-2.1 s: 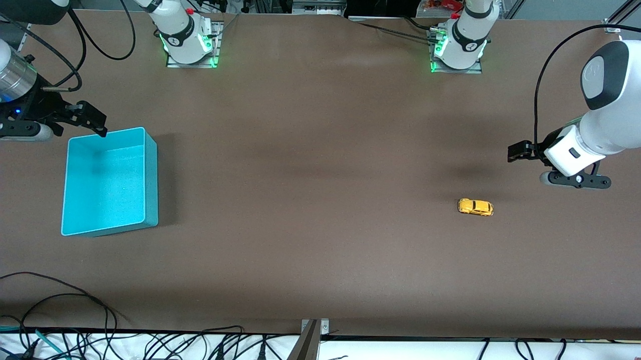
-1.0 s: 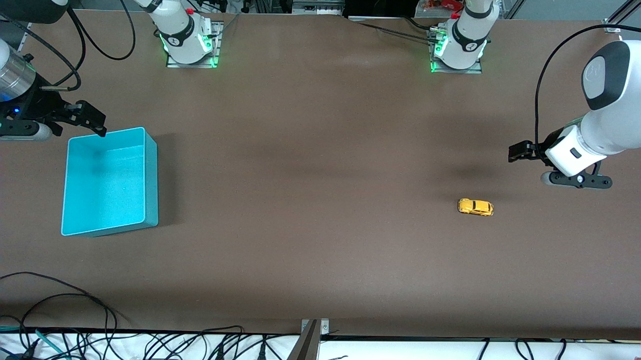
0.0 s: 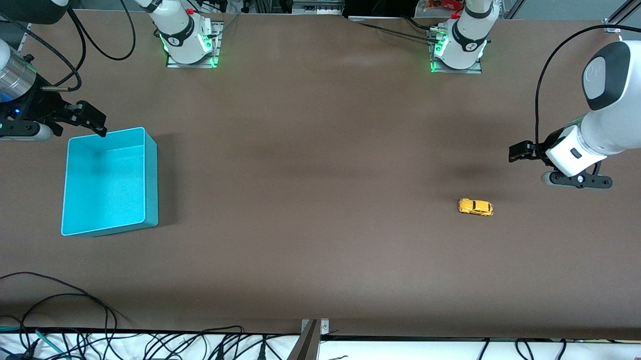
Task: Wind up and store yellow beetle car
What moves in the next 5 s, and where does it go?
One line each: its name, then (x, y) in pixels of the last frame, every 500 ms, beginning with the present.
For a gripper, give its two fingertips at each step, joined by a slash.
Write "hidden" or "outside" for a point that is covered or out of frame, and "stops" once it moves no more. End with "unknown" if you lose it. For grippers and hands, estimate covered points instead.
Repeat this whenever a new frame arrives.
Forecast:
robot's left gripper: (511, 159)/(544, 162) (510, 159)/(543, 162) (508, 161)/(540, 162) (507, 174)/(533, 161) (508, 200)/(517, 173) (492, 212)/(492, 185) (487, 220)/(483, 194) (481, 220)/(477, 194) (478, 220)/(475, 194) (477, 216)/(475, 198) (476, 216)/(475, 204)

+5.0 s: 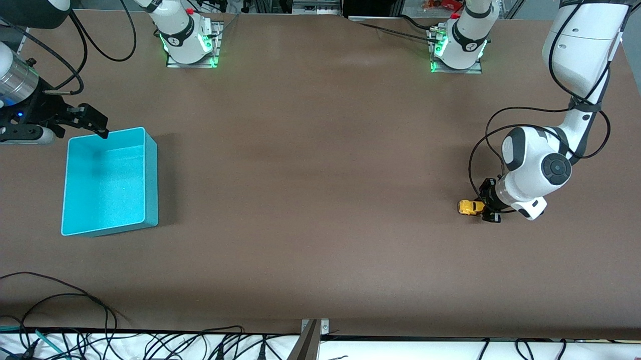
yellow toy beetle car: (476, 208) (460, 207) (451, 205) (457, 207) (471, 209) (480, 210) (487, 210) (495, 211) (495, 211) (495, 211) (454, 205)
robot's left gripper: (476, 215)/(475, 203) (456, 215)/(455, 203) (450, 213)/(450, 201) (456, 214)/(455, 202) (471, 216)/(468, 204) (480, 217)/(479, 204) (492, 218)/(491, 206) (496, 218)/(494, 206) (496, 218)/(495, 206) (497, 226)/(495, 206) (502, 231)/(499, 206)

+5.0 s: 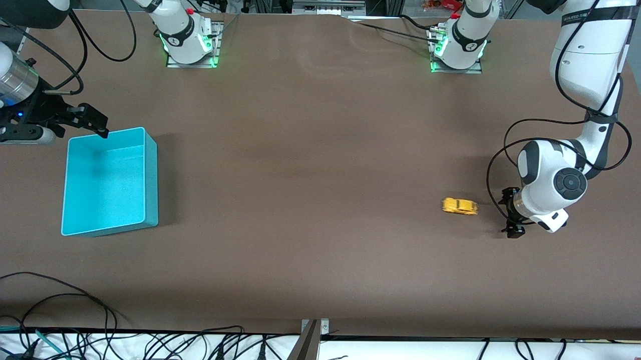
yellow toy beetle car: (460, 206) (354, 193) (234, 179) (184, 173) (177, 171) stops
robot's left gripper: (502, 231)/(499, 206) (501, 228)/(499, 201) (502, 226)/(505, 199) (505, 218)/(521, 194) (508, 202)/(533, 186) (515, 181)/(548, 177) (509, 174)/(542, 171) (510, 176)/(544, 174) (555, 182)/(589, 176) (569, 180)/(604, 172) (554, 159)/(591, 153)
robot's right gripper: (65, 134)/(104, 134) (65, 134)/(104, 134) (65, 134)/(104, 134) (65, 134)/(104, 134) (65, 134)/(104, 134) (71, 131)/(110, 130) (105, 149)/(140, 146) (154, 175)/(182, 161) (179, 183)/(194, 159) (169, 186)/(175, 159) (170, 183)/(174, 157)

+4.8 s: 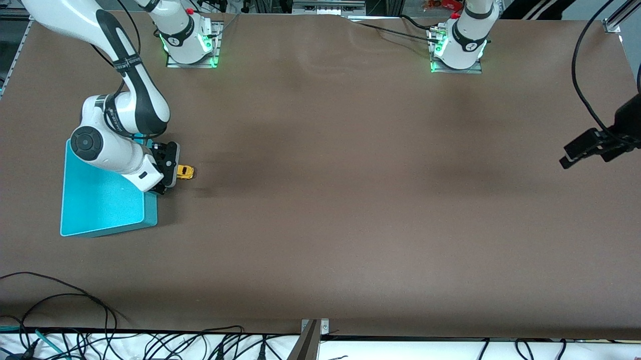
yellow toy beetle car: (177, 171) (177, 171) (177, 171) (177, 171) (175, 171) (163, 167) (139, 159) (108, 153) (102, 157) (107, 162) (106, 162)
robot's left gripper: (564, 164)/(601, 158) (552, 158)/(590, 153) (564, 164)/(605, 158) (568, 174)/(608, 167) (568, 178)/(606, 170) (564, 180)/(602, 172) (568, 181)/(605, 173) (573, 182)/(609, 173) (574, 182)/(610, 173) (571, 183)/(606, 175) (554, 184)/(587, 177)
robot's right gripper: (168, 186)/(172, 159) (172, 179)/(176, 154) (172, 178)/(175, 154) (174, 179)/(177, 156) (175, 175)/(177, 164) (161, 174)/(162, 161) (145, 165)/(145, 151) (109, 161)/(106, 147) (102, 163)/(98, 151) (109, 168)/(105, 157) (103, 170)/(95, 146)

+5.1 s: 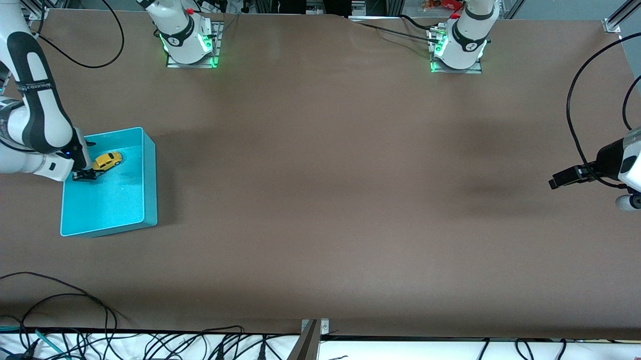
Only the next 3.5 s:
robot's left gripper: (552, 184)/(585, 178) (535, 184)/(569, 179) (537, 181)/(571, 176) (534, 180)/(569, 175) (528, 178)/(564, 174) (530, 178)/(566, 173) (533, 177)/(569, 172) (536, 177)/(572, 171)
robot's right gripper: (102, 170)/(94, 145) (89, 169)/(88, 140) (101, 172)/(111, 143) (107, 168)/(131, 148) (121, 152)/(155, 144) (105, 134)/(141, 129) (83, 133)/(121, 132) (77, 134)/(114, 133)

